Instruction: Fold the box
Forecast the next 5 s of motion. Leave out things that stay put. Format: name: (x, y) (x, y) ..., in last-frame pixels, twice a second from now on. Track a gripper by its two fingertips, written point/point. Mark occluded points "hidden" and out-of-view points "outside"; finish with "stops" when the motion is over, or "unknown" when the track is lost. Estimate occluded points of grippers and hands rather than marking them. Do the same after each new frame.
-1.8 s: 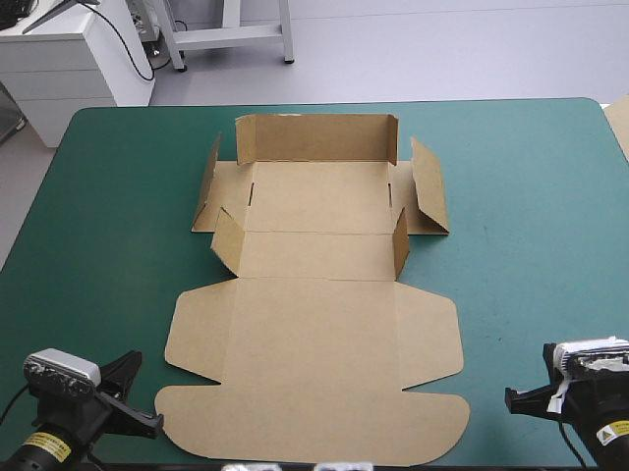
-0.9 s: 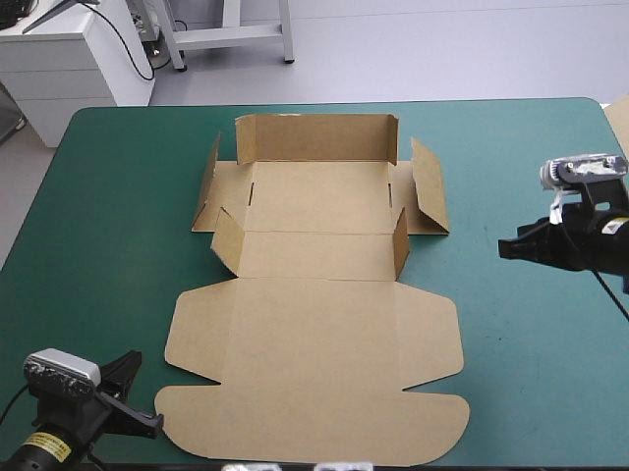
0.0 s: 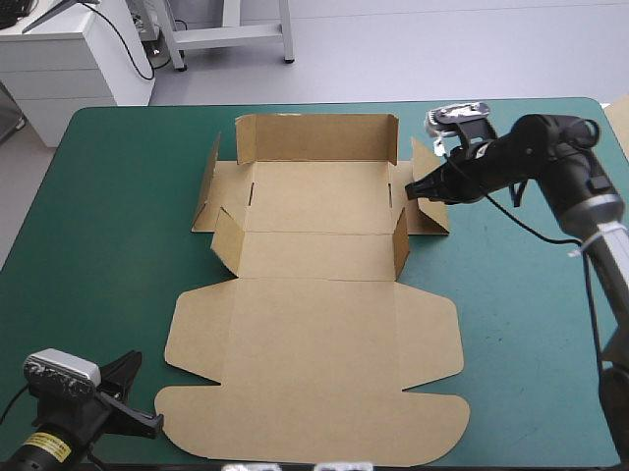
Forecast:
brown cardboard box: (316, 299) (316, 299) (316, 299) (317, 299) (326, 305) (337, 314) (319, 327) (297, 337) (303, 339) stops
right gripper: (407, 191)/(429, 194) (386, 192)/(405, 205) (377, 207)/(395, 227) (375, 211)/(400, 232) (376, 214)/(402, 232) (369, 225)/(385, 226) (336, 245)/(342, 230) (305, 259)/(307, 239) (307, 257)/(309, 233) (333, 235)/(339, 201) (417, 166)/(438, 143)

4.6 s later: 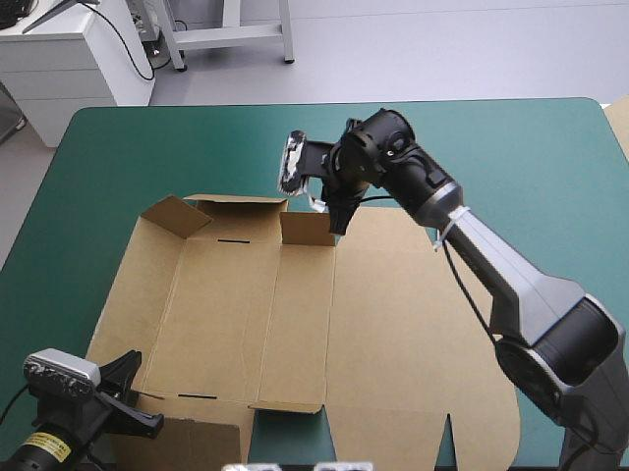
brown cardboard box: (303, 339) (303, 339) (303, 339) (303, 339) (303, 339) (303, 339) (303, 339) (304, 339) (305, 339) (309, 334) (325, 311)
left gripper: (138, 355)/(160, 424) (137, 354)/(160, 422) (130, 328)/(157, 388) (118, 283)/(155, 321) (96, 260)/(134, 274) (77, 285)/(101, 273) (108, 321)/(115, 302) (130, 336)/(131, 315) (140, 339)/(142, 316) (142, 331)/(148, 317) (170, 255)/(180, 259)
right gripper: (337, 232)/(343, 196) (430, 160)/(452, 139) (508, 191)/(541, 178) (518, 256)/(547, 246) (517, 295)/(544, 286) (506, 295)/(535, 286) (505, 293)/(534, 284) (505, 293)/(533, 284) stops

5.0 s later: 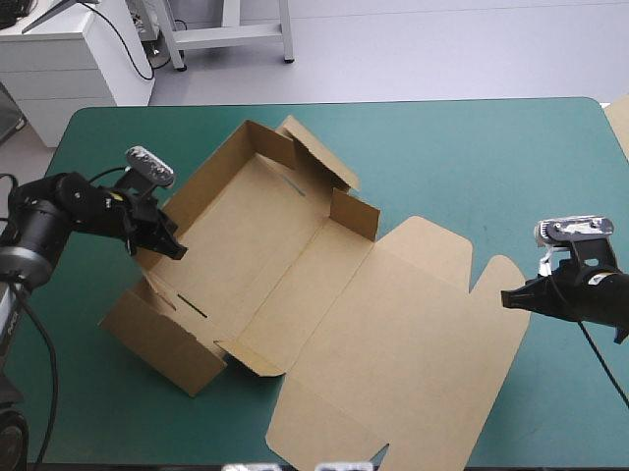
brown cardboard box: (326, 309) (342, 301) (358, 288) (380, 286) (386, 311) (389, 308) (396, 309) stops
left gripper: (173, 247)/(183, 253) (220, 214)/(230, 228) (277, 186)/(286, 209) (314, 182)/(319, 210) (311, 190)/(314, 214) (319, 184)/(322, 202) (331, 179)/(337, 190) (330, 179)/(338, 189) (330, 179)/(338, 188) stops
right gripper: (503, 298)/(532, 288) (502, 301)/(531, 291) (502, 303)/(531, 292) (502, 303)/(531, 292) (502, 303)/(531, 292) (502, 301)/(531, 290) (504, 275)/(531, 266) (510, 172)/(535, 172) (475, 143)/(496, 148) (474, 169)/(485, 172) (470, 202)/(483, 198)

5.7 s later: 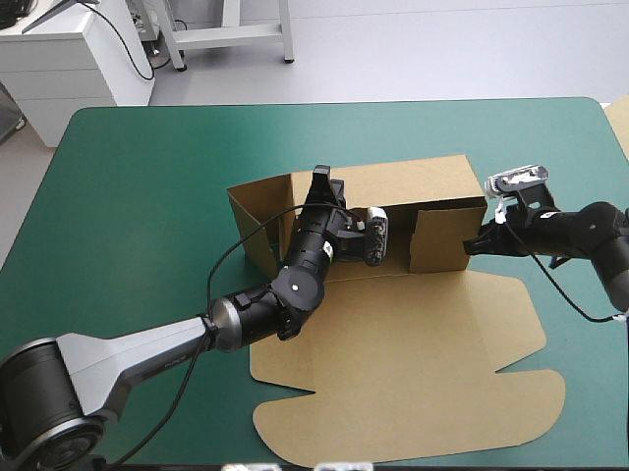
right gripper: (466, 247)/(481, 235) (468, 256)/(474, 235) (476, 263)/(478, 237) (489, 243)/(498, 215) (490, 189)/(510, 166) (479, 182)/(501, 171) (469, 218)/(487, 208) (472, 244)/(483, 226) (484, 251)/(487, 223) (491, 215)/(505, 181) (490, 172)/(511, 144)

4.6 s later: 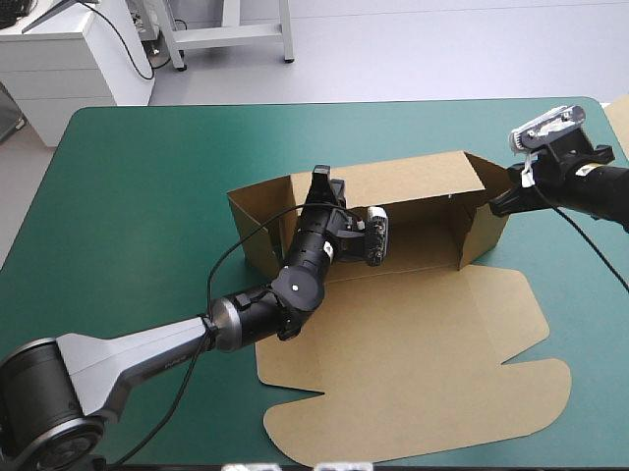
right gripper: (492, 207)/(509, 172) (489, 162)/(512, 137) (485, 177)/(505, 159) (481, 193)/(497, 181) (488, 213)/(496, 203) (504, 236)/(498, 217) (499, 247)/(484, 223) (484, 256)/(460, 230) (469, 247)/(452, 221) (456, 234)/(449, 213) (442, 226)/(447, 206)

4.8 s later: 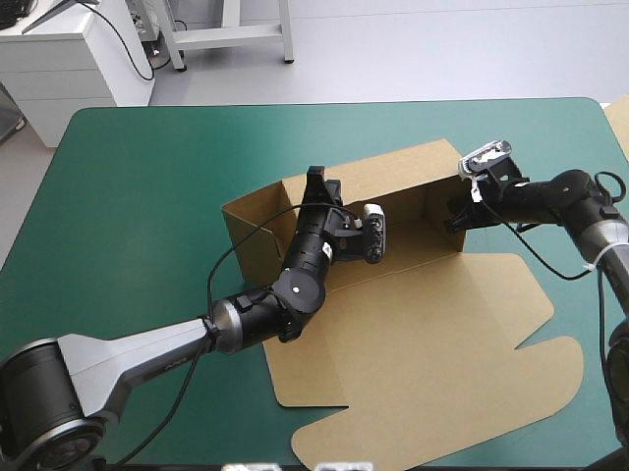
brown cardboard box: (398, 304) (387, 307) (397, 311) (394, 312) (391, 327) (388, 330) (378, 326) (374, 312) (367, 293) (365, 285) (365, 284)
left gripper: (318, 175)/(332, 185) (312, 172)/(329, 177) (334, 186)/(352, 189) (303, 173)/(341, 178) (182, 131)/(250, 129) (51, 140)/(180, 167) (41, 176)/(159, 202) (51, 195)/(157, 218) (55, 202)/(156, 225) stops
right gripper: (447, 226)/(449, 205) (434, 226)/(443, 208) (435, 220)/(448, 207) (435, 219)/(449, 207) (439, 229)/(455, 220) (437, 230)/(454, 221) (427, 223)/(445, 219) (419, 202)/(439, 203) (420, 180)/(441, 183) (416, 173)/(437, 181) (403, 185)/(421, 203)

